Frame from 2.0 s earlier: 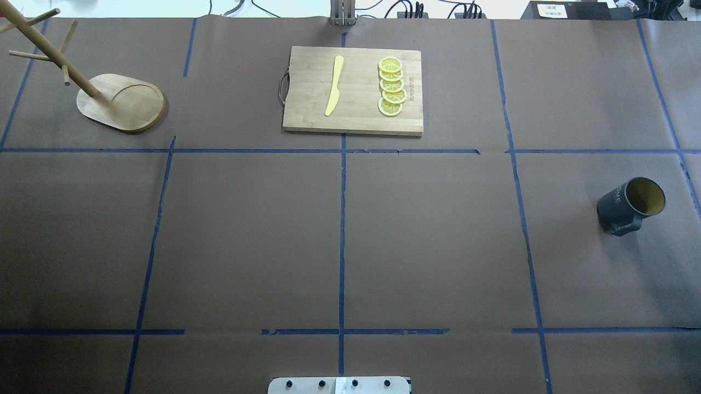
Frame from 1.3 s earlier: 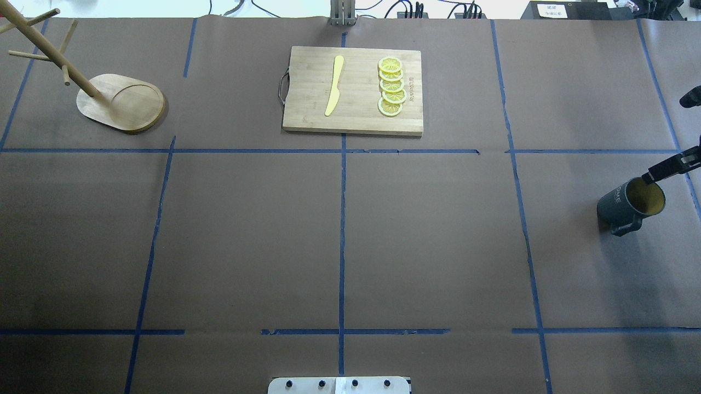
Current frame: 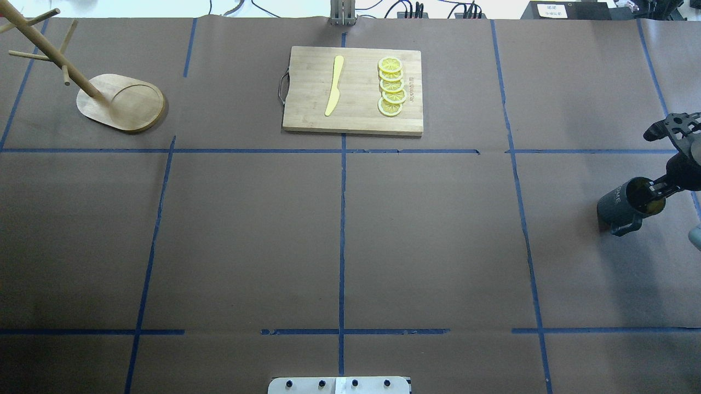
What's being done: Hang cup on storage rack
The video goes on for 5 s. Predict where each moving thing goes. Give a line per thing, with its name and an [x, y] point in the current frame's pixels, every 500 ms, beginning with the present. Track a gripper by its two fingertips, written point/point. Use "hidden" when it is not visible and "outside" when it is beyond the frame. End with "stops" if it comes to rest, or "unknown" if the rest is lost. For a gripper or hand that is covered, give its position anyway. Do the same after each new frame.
dark teal mug: [631, 206] [603, 189] [575, 173] [493, 169] [401, 186] [347, 208] [333, 216] stops
robot's right gripper: [627, 208]/[658, 196] [629, 203]/[639, 199] [602, 178]/[604, 178] [506, 171]/[508, 171] [419, 190]/[421, 191] [358, 215]/[360, 215] [347, 223]/[355, 225] [337, 192]/[373, 202] [390, 125]/[437, 133] [534, 94]/[578, 90] [683, 123]/outside

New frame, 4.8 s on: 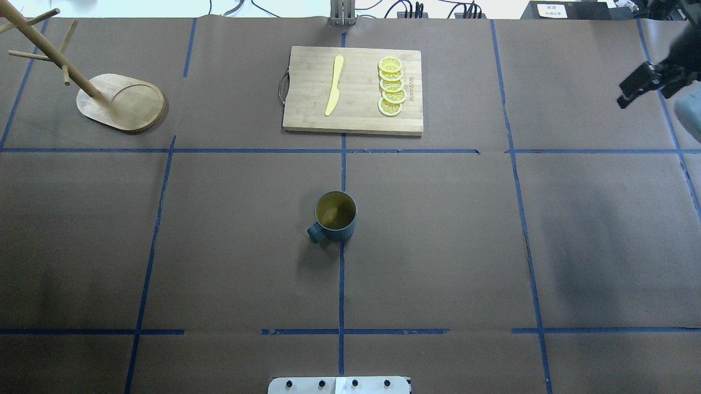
dark teal mug: [334, 217] [334, 217] [334, 217] [334, 217] [334, 217] [334, 217] [334, 217] [343, 217] [349, 213] [353, 205] [340, 164]
robot's left gripper: outside outside [19, 114]/[43, 143] [152, 134]/[171, 170] [249, 189]/[274, 223] [292, 225]/[317, 257] [309, 226]/[333, 257] [320, 224]/[337, 244] [329, 228]/[335, 235] [337, 224]/[344, 229] [333, 195]/[339, 194]
robot's right gripper: [621, 106]/[662, 97] outside outside stops

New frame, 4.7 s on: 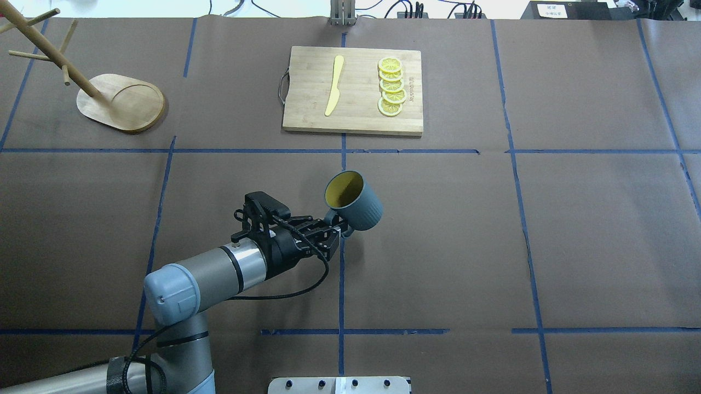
dark teal mug: [354, 201] [333, 147] hidden hidden hidden hidden [70, 7] [57, 18] [53, 25] stops
robot's left gripper: [337, 219]/[344, 223] [326, 174]/[331, 171] [271, 73]/[269, 63] [187, 3]/outside [131, 10]/outside outside [65, 7]/outside [49, 30]/[38, 20] [46, 39]/[36, 29] [58, 55]/[21, 19] [50, 59]/[4, 16]

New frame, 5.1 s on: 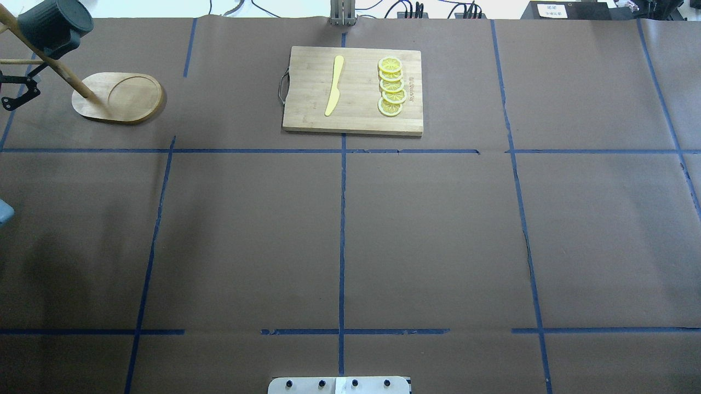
robot's left gripper: [45, 62]/outside outside outside outside outside outside outside outside outside outside outside

